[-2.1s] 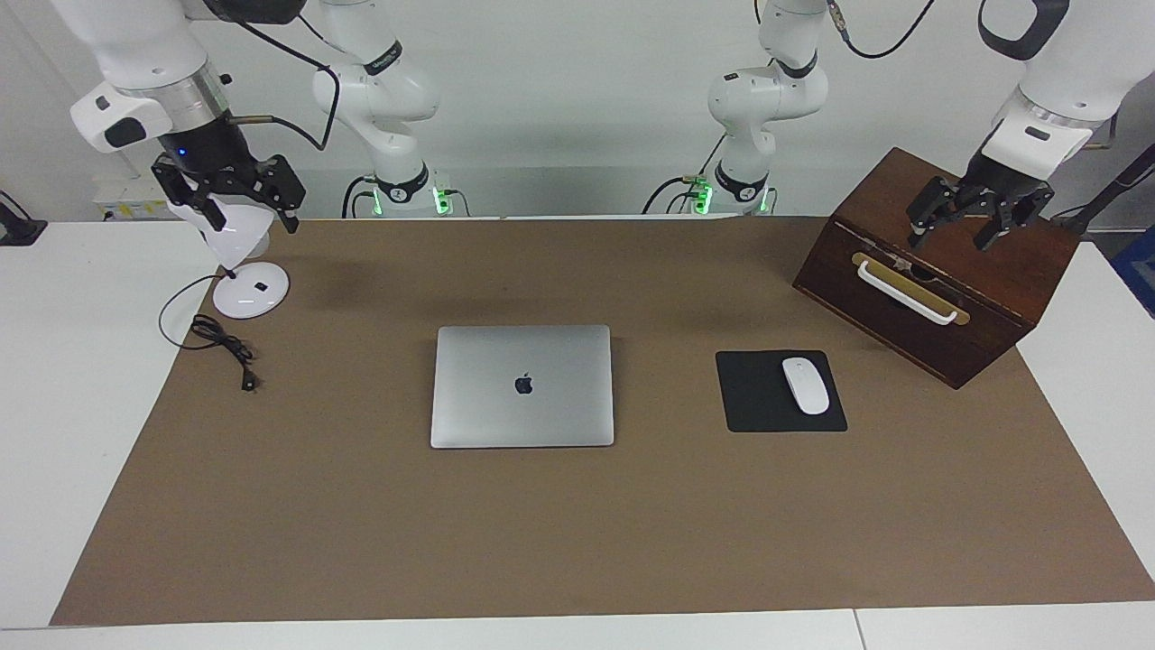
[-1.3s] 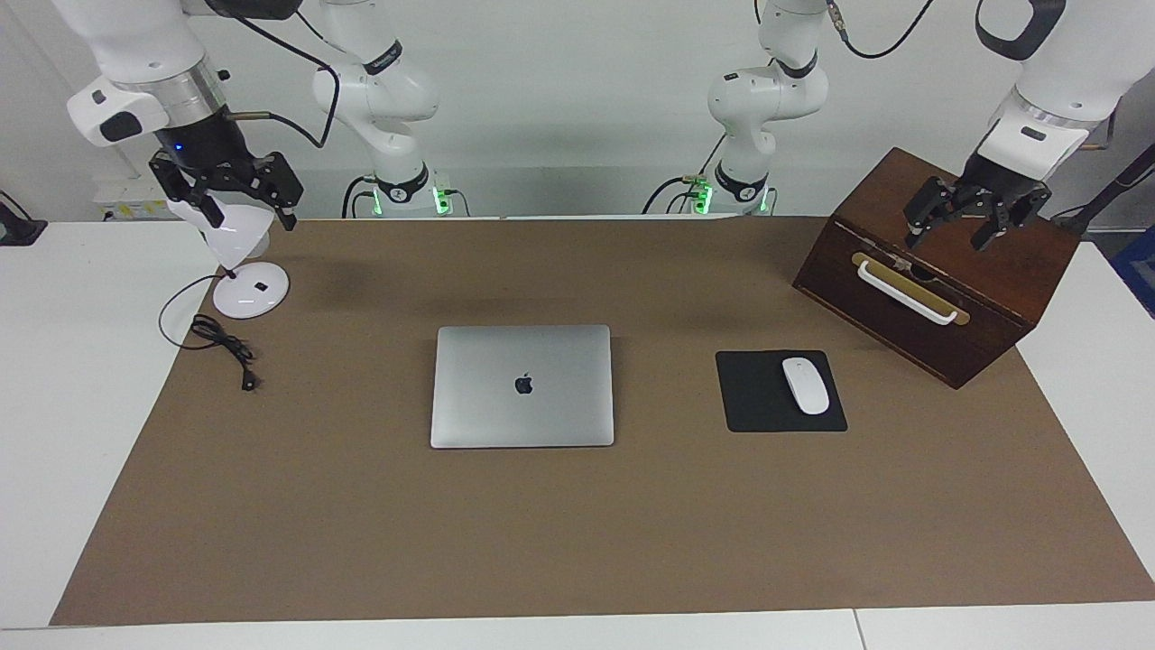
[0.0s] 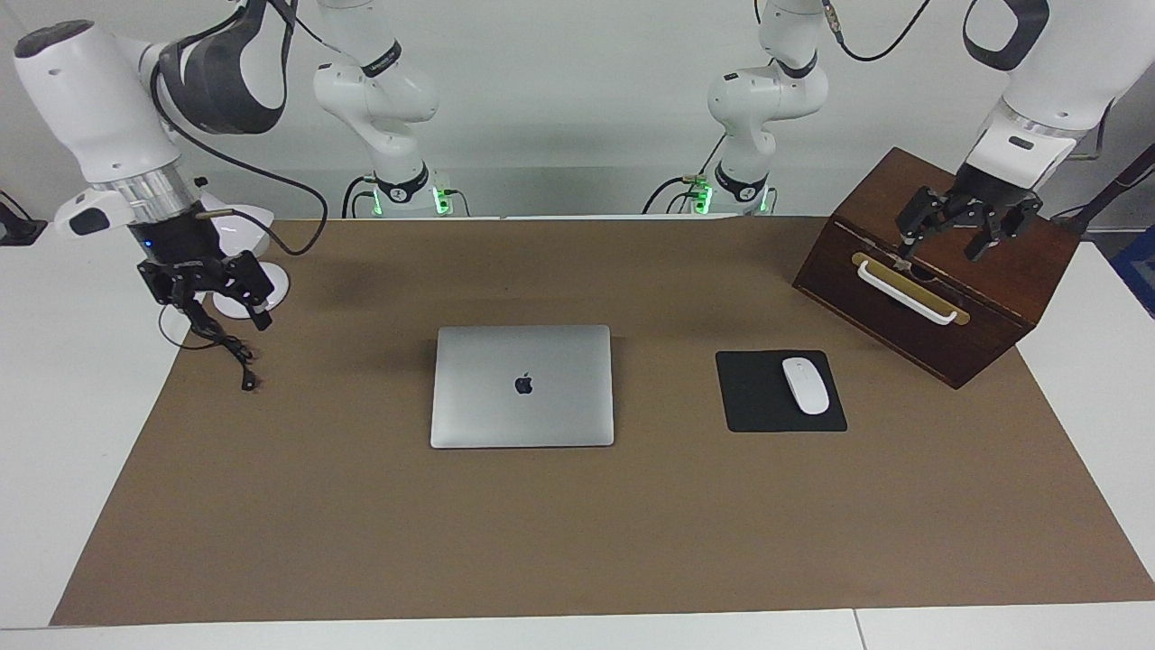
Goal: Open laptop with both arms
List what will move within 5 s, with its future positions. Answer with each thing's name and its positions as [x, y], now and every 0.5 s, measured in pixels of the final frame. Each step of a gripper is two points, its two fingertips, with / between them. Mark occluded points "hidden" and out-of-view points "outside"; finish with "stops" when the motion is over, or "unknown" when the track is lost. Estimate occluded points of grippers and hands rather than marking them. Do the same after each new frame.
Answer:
robot's left gripper: [908, 253]/[969, 253] [926, 262]/[942, 262] [903, 279]/[904, 279] [814, 306]/[814, 306] [751, 307]/[752, 307] [704, 311]/[705, 311] [659, 323]/[659, 324] [638, 332]/[638, 332] [622, 332]/[622, 332] [613, 337]/[613, 338] [608, 344]/[608, 345]
robot's right gripper: [204, 325]/[262, 325] [323, 340]/[352, 345] [431, 310]/[447, 319] [466, 266]/[481, 275] [461, 262]/[476, 273] [457, 290]/[471, 306] [460, 306]/[474, 324] [460, 319]/[474, 337] [453, 329]/[466, 348] stops

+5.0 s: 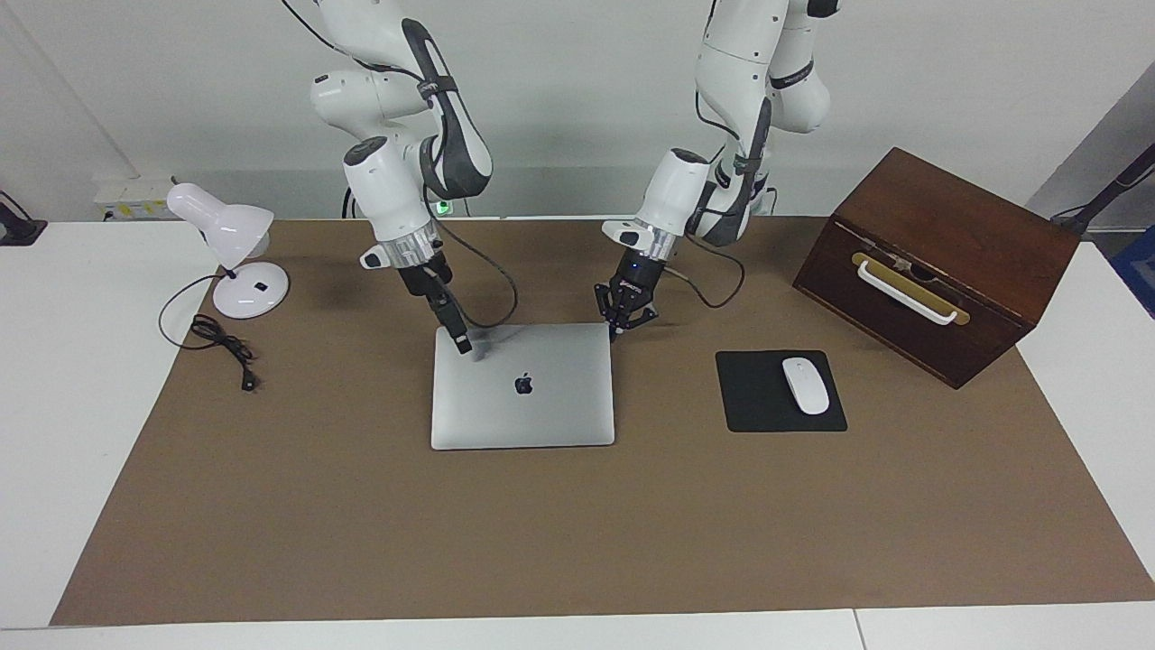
robot's right gripper: [453, 332]/[466, 351] [453, 332]/[466, 351] [453, 333]/[466, 351] [455, 336]/[466, 355] [459, 346]/[469, 365] [463, 359]/[472, 377] [450, 381]/[456, 398] [430, 407]/[431, 424] [423, 424]/[424, 442] [434, 415]/[431, 431] [484, 360]/[476, 371]

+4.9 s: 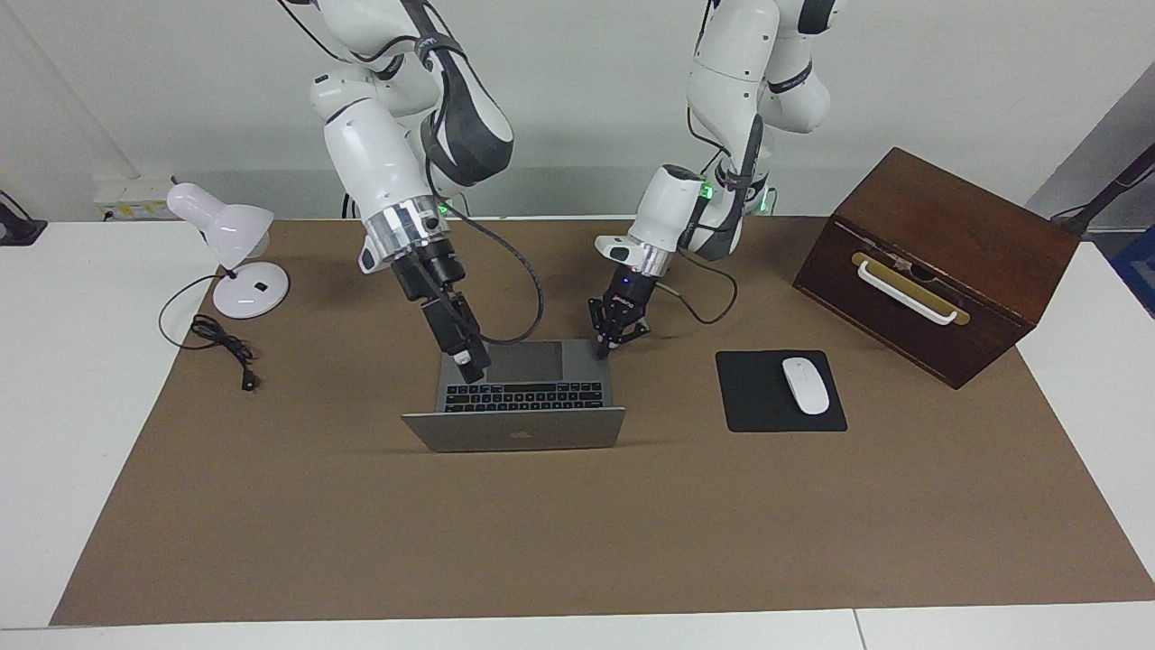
robot's left gripper: [601, 358]/[602, 358] [601, 358]/[602, 358] [604, 360]/[605, 360] [628, 349]/[628, 349] [665, 331]/[666, 331] [718, 308]/[719, 308] [748, 284]/[771, 291] [784, 270]/[843, 284] [841, 256]/[902, 264] [878, 238]/[941, 246] [893, 240]/[957, 246]
robot's right gripper: [481, 370]/[474, 382] [398, 368]/[381, 366] [337, 375]/[360, 349] [259, 345]/[311, 330] [223, 259]/[282, 261] [218, 244]/[276, 254] [207, 263]/[269, 268] [235, 262]/[301, 262] [247, 261]/[314, 260] [248, 259]/[315, 257] [258, 240]/[322, 238]

